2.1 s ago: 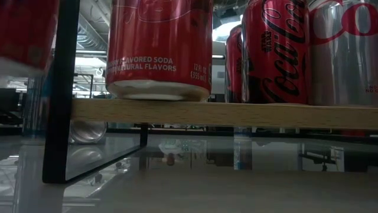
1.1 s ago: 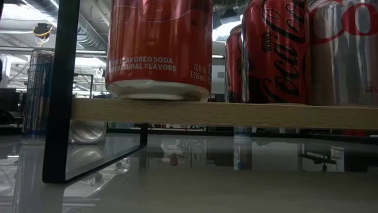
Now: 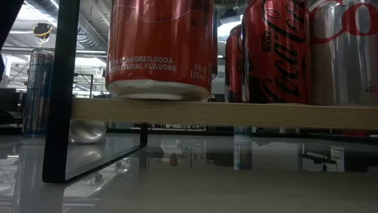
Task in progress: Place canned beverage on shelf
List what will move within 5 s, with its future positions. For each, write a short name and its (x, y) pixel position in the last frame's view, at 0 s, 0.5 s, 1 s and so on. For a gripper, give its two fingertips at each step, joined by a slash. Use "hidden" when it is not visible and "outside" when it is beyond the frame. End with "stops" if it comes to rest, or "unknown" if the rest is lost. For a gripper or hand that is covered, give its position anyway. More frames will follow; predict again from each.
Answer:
robot's left gripper: (199, 30)/(206, 12) (188, 46)/(190, 32) (187, 50)/(190, 35) (182, 52)/(188, 31) (179, 49)/(183, 28) (173, 52)/(177, 28) (177, 50)/(181, 26) (181, 43)/(187, 17) (186, 26)/(195, 1) (184, 31)/(193, 13) (185, 30)/(194, 12)
robot's right gripper: outside/(318, 13) outside/(318, 13) outside/(318, 13) outside/(318, 13) outside/(318, 13) outside/(318, 13) outside/(318, 13) outside/(318, 13) outside/(307, 5) outside/(291, 4) (264, 19)/(262, 25)

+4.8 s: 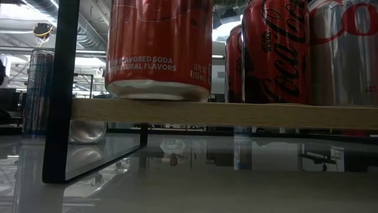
blue and silver Red Bull can: (243, 115) (243, 115) (243, 115) (243, 115) (243, 115) (243, 115) (242, 115) (240, 115) (235, 106) (220, 66) (215, 8)
robot's left gripper: (185, 31)/(194, 13) (186, 27)/(195, 7) (187, 23)/(195, 2) (187, 24)/(195, 4) (187, 24)/(195, 4) (187, 24)/(195, 4) (187, 24)/(195, 4) (187, 24)/(195, 4) (187, 24)/(195, 4) (181, 29)/(189, 15) (164, 9)/outside
robot's right gripper: outside/(277, 9) (247, 51)/(245, 54) (242, 74)/(237, 76) (240, 86)/(236, 87) (240, 88)/(236, 89) (240, 99)/(237, 99) (239, 98)/(235, 99) (238, 97)/(236, 99) (232, 91)/(233, 95) (214, 50)/(216, 55) outside

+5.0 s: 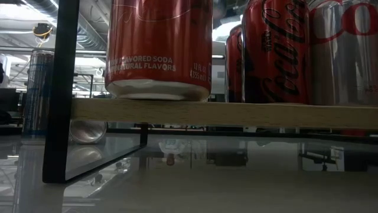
blue and silver Red Bull can: (215, 4) hidden hidden hidden (262, 11) (250, 22) (245, 31) (243, 36) (246, 38) stops
red flavored soda can: (160, 36) (160, 36) (160, 36) (160, 36) (159, 36) (156, 35) (151, 35) stops
robot's left gripper: (162, 7)/outside outside outside outside outside stops

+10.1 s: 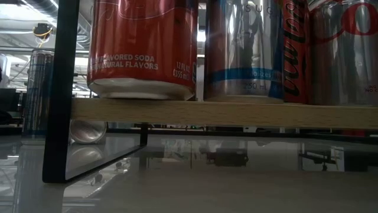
blue and silver Red Bull can: (245, 38) (245, 38) (245, 38) (245, 38) (245, 38) (245, 38) (244, 38) (242, 38) (233, 39) stops

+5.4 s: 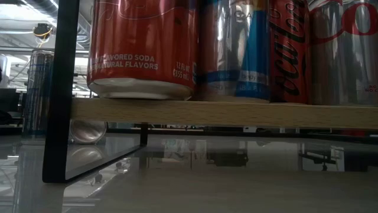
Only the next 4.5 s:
robot's left gripper: outside outside outside outside outside outside (76, 1)/outside (35, 11)/(71, 2) (36, 46)/(79, 37) (35, 63)/(79, 56)

